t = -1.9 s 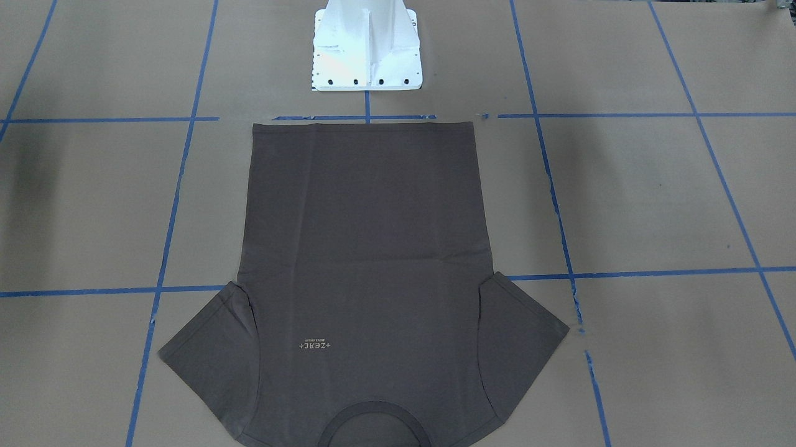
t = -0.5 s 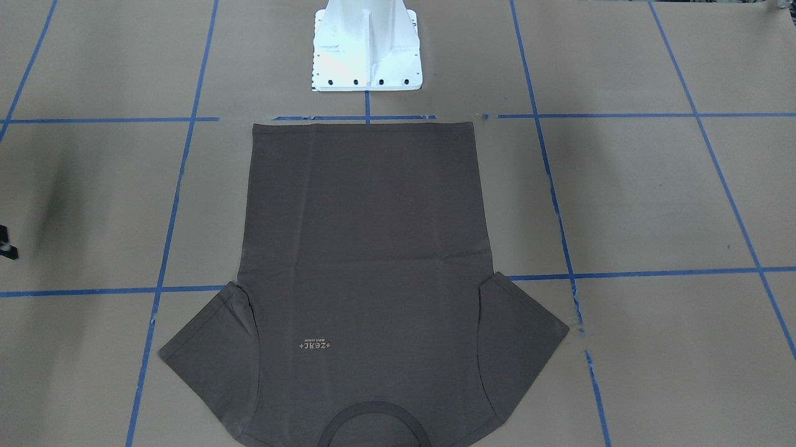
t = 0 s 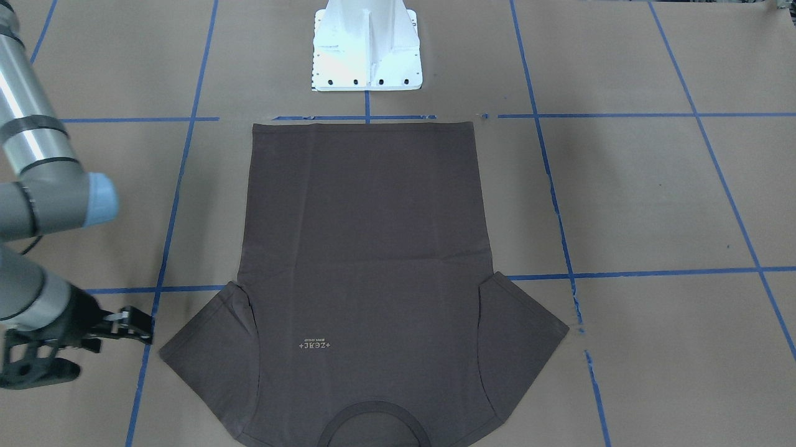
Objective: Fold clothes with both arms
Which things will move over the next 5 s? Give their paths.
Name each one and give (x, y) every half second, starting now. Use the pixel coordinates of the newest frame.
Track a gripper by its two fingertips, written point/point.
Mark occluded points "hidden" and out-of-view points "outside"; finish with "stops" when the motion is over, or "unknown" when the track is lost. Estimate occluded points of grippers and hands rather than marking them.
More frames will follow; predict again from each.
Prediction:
robot's right gripper: (145, 338)/(96, 347) (191, 365)/(153, 358) (187, 371)/(152, 362) (182, 366)/(152, 358) (174, 364)/(160, 360) (177, 363)/(158, 359) (177, 362)/(153, 357) (177, 360)/(153, 355) (174, 359)/(160, 355) (175, 357)/(174, 357) (254, 346)/(253, 346)

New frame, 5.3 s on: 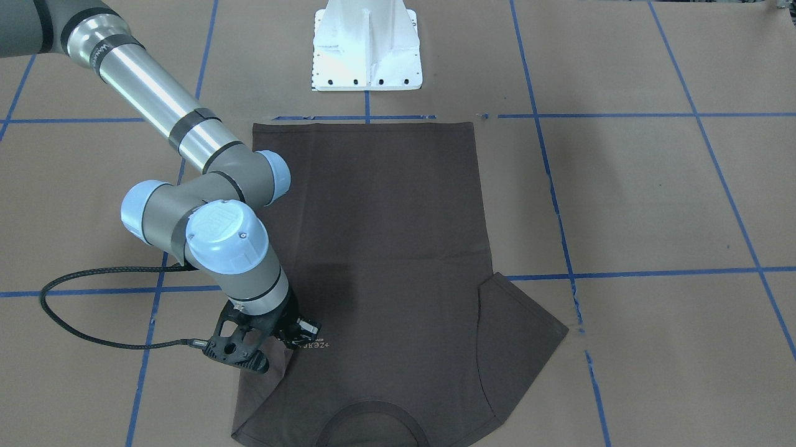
robot's left gripper: outside (795, 216)/(745, 197) (660, 286)/(615, 280) (617, 314)/(574, 313) (586, 323)/(555, 323) (578, 328)/(551, 327) (573, 328)/(549, 327) (572, 329)/(548, 328) stops
robot's right gripper: (293, 345)/(292, 344) (323, 347)/(292, 339) (292, 309)/(247, 300) (228, 259)/(187, 254) (205, 235)/(165, 231) stops

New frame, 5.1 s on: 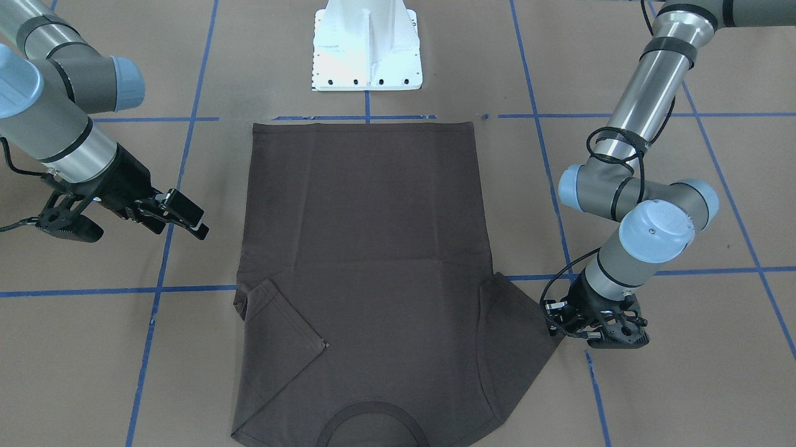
robot's left gripper: (568, 334)/(550, 333) (559, 334)/(558, 334) (560, 335)/(559, 335) (577, 335)/(552, 335) (576, 334)/(552, 335) (573, 333)/(550, 334) (571, 333)/(550, 334) (566, 333)/(550, 333) (536, 337)/(535, 337) (463, 317)/(462, 317) (435, 303)/(425, 304)

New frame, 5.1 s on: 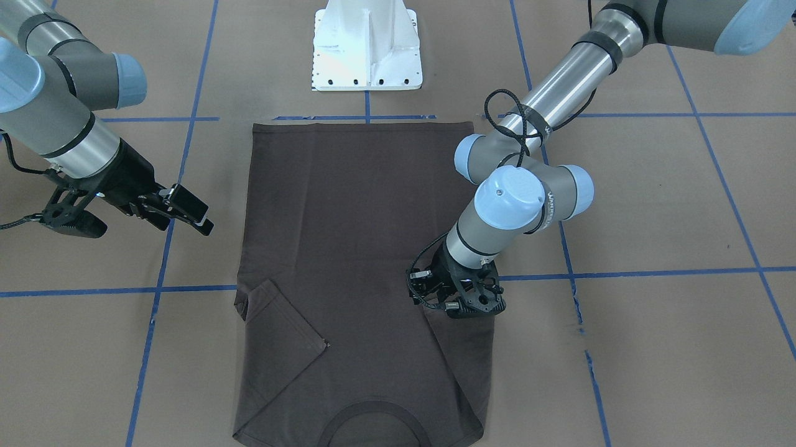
robot's left gripper: (433, 301)/(419, 302) (426, 262)/(391, 263) (448, 219)/(417, 215) (452, 219)/(421, 215) (453, 220)/(422, 216) (455, 221)/(424, 217) (457, 222)/(426, 218) (457, 222)/(426, 218) (458, 190)/(429, 189) (470, 134)/(439, 138) (471, 123)/(443, 128)
robot's right gripper: (209, 231)/(170, 227) (244, 199)/(208, 192) (288, 138)/(256, 129) (273, 124)/(245, 112) (274, 132)/(249, 120) (271, 133)/(249, 123) (265, 135)/(250, 128) (259, 132)/(257, 131) (264, 121)/(263, 121) (252, 115)/(252, 114) (247, 113)/(247, 113)

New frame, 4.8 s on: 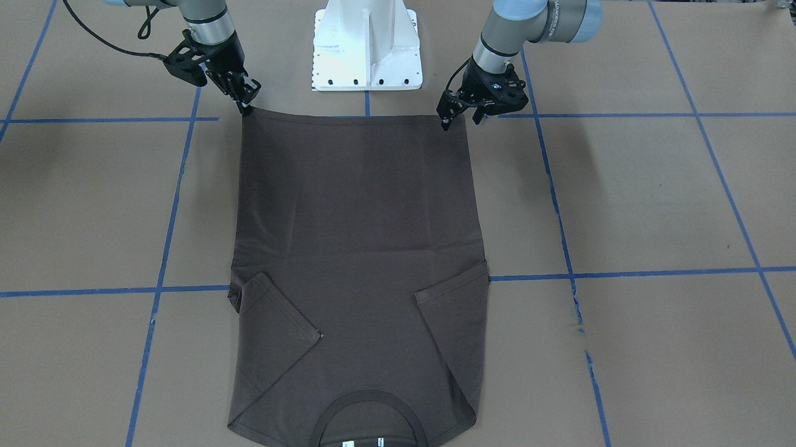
robot's left gripper: (473, 126)/(444, 131) (468, 120)/(442, 125) (469, 117)/(446, 123) (465, 114)/(446, 118) (454, 116)/(454, 116) (454, 110)/(453, 110) (463, 113)/(453, 115) (467, 115)/(453, 119) stops

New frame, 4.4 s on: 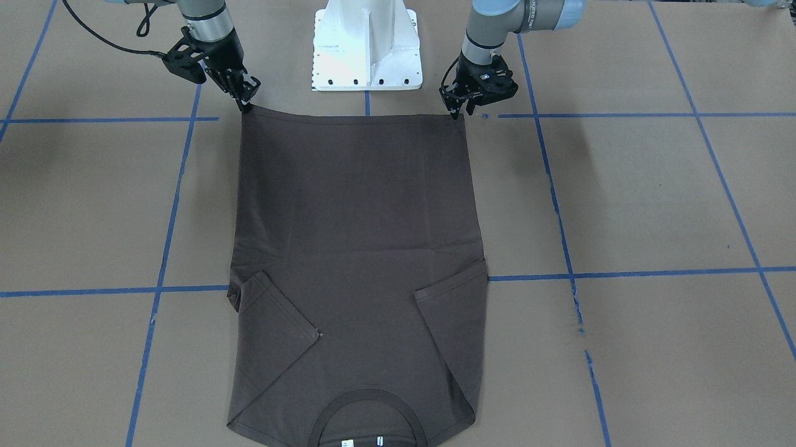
dark brown T-shirt: (357, 283) (357, 283) (357, 283) (356, 267) (357, 242) (359, 226) (358, 255) (358, 280) (363, 286) (368, 291) (371, 294)
robot's left gripper: (467, 117)/(453, 121) (465, 119)/(450, 123) (457, 121)/(456, 121) (447, 102)/(447, 103) (456, 50)/(455, 50) (460, 83)/(460, 83) (474, 179)/(474, 179) (499, 278)/(499, 279) (520, 324)/(520, 324) (522, 332)/(517, 333) (524, 329)/(509, 333)
robot's right gripper: (248, 112)/(247, 111) (248, 112)/(247, 111) (248, 111)/(247, 111) (252, 103)/(252, 102) (251, 63)/(250, 63) (248, 92)/(247, 92) (239, 191)/(239, 191) (216, 292)/(215, 291) (223, 338)/(222, 338) (235, 346)/(233, 345) (254, 303)/(233, 297)

